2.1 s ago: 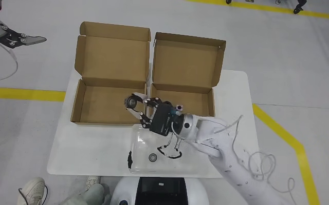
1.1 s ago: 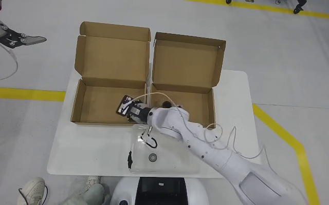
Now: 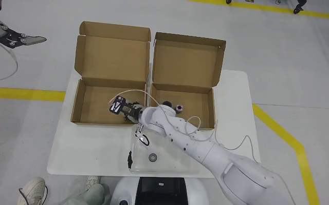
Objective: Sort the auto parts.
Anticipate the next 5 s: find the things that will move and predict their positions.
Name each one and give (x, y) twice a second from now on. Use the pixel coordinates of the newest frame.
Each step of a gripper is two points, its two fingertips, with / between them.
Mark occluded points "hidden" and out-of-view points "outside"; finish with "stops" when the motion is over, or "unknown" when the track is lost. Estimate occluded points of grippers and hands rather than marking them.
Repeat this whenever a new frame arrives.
robot's right gripper: (120, 115)/(126, 105) (110, 115)/(116, 103) (109, 132)/(115, 117) (133, 152)/(136, 135) (137, 156)/(140, 137) (139, 158)/(141, 139) (149, 165)/(150, 147) (151, 169)/(151, 146) (151, 167)/(152, 144) (152, 164)/(154, 140) (151, 159)/(156, 137)

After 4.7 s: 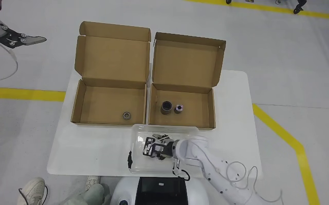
metal tapered bearing: hidden hidden hidden hidden hidden hidden (139, 136) (135, 127) (131, 117) (129, 112) (134, 117)
robot's right gripper: (151, 158)/(155, 137) (152, 162)/(155, 140) (150, 163)/(153, 142) (151, 154)/(151, 148) (149, 152)/(150, 147) (143, 153)/(144, 147) (139, 146)/(140, 139) (135, 138)/(137, 130) (127, 127)/(130, 117) (125, 123)/(128, 114) (131, 127)/(133, 119)

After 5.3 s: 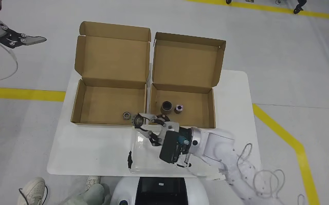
metal tapered bearing: (137, 121) (137, 118) (131, 111) hidden hidden hidden hidden hidden (127, 109) stops
robot's right gripper: (135, 129)/(137, 122) (133, 125)/(135, 119) (127, 117)/(129, 112) (124, 112)/(125, 108) (124, 111)/(125, 107) (122, 113)/(126, 103) (116, 115)/(124, 98) (114, 114)/(122, 95) (133, 115)/(148, 88) (156, 116)/(179, 88) (190, 124)/(220, 103)

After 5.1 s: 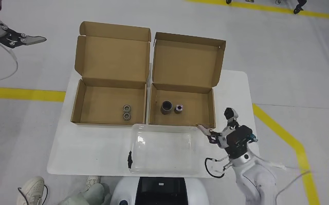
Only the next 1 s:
robot's right gripper: (196, 127)/(226, 108) (211, 139)/(247, 125) (213, 141)/(250, 128)

